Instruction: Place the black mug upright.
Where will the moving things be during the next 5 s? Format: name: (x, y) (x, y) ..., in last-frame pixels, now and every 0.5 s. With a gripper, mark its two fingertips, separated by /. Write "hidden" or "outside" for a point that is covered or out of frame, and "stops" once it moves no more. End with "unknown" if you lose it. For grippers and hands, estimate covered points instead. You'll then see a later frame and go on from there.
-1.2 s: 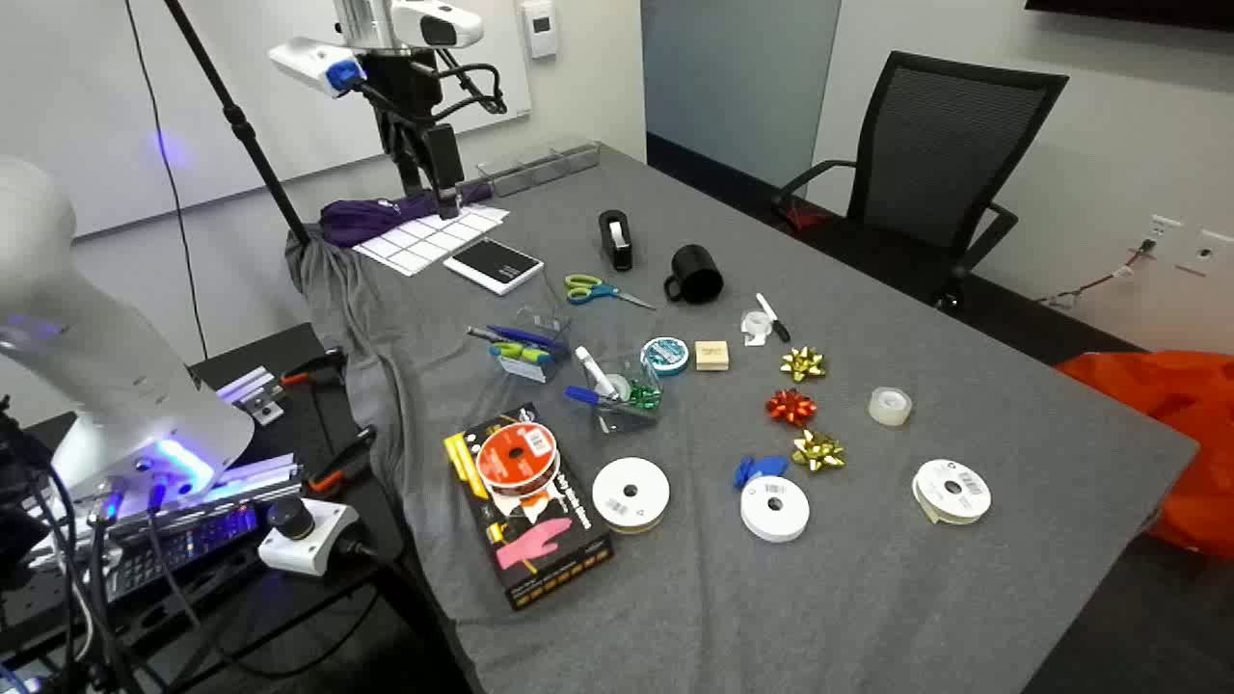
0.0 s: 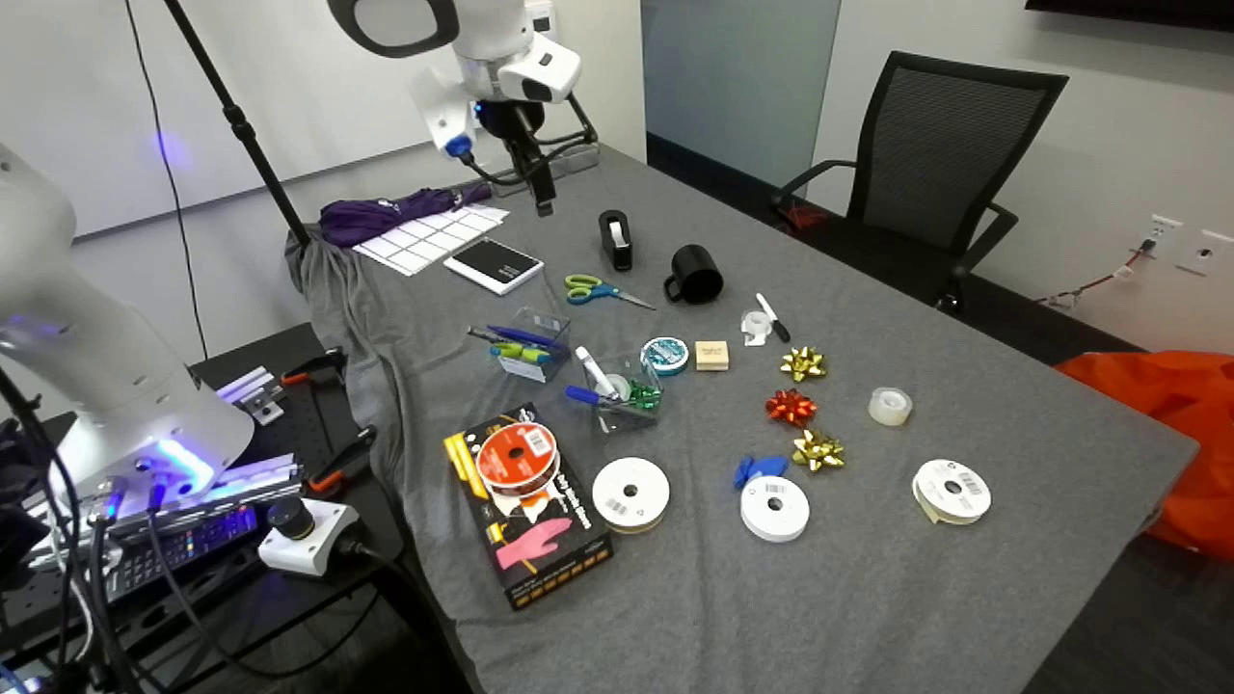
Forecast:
robot gripper: (546, 214)/(528, 187) (606, 230)/(585, 202) (667, 247)/(642, 218) (678, 261)/(657, 231) (688, 276)/(671, 244) (694, 283)/(681, 253) (694, 282)/(684, 254) (693, 272)/(687, 256) (693, 263)/(690, 255) (697, 255)/(695, 249) (702, 251)/(700, 244)

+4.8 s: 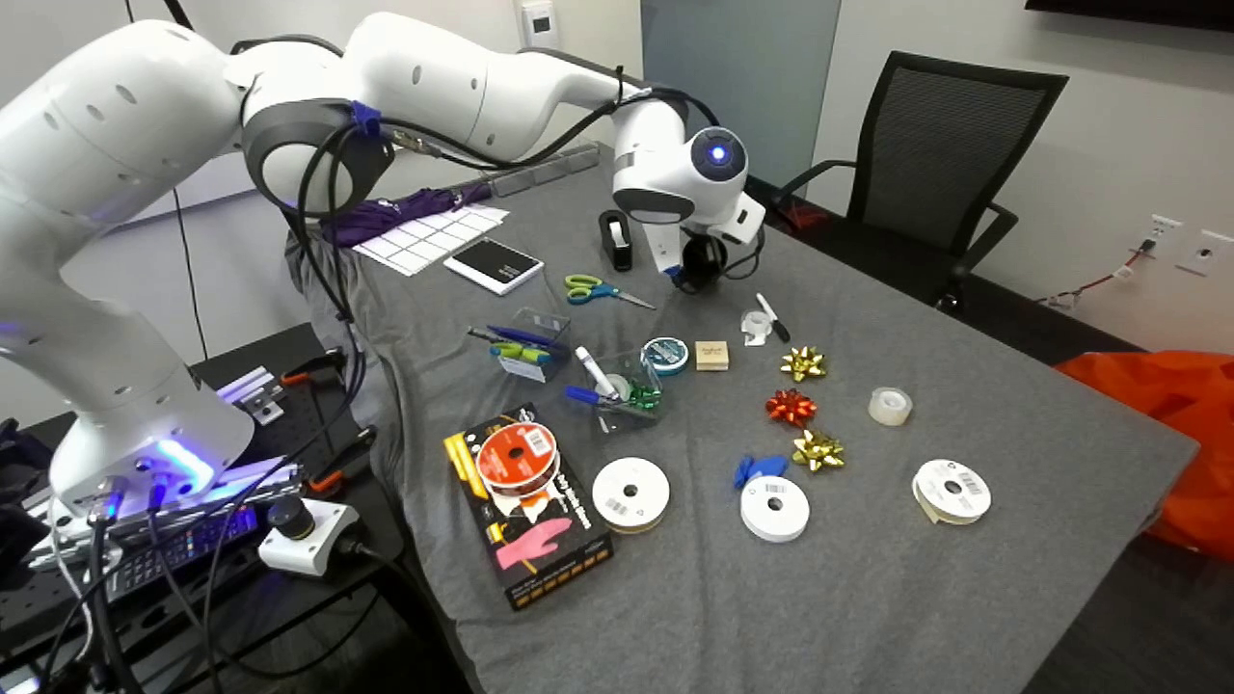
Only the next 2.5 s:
black mug: (702, 262) (706, 263) (708, 265) (698, 271) (688, 277) (681, 281)

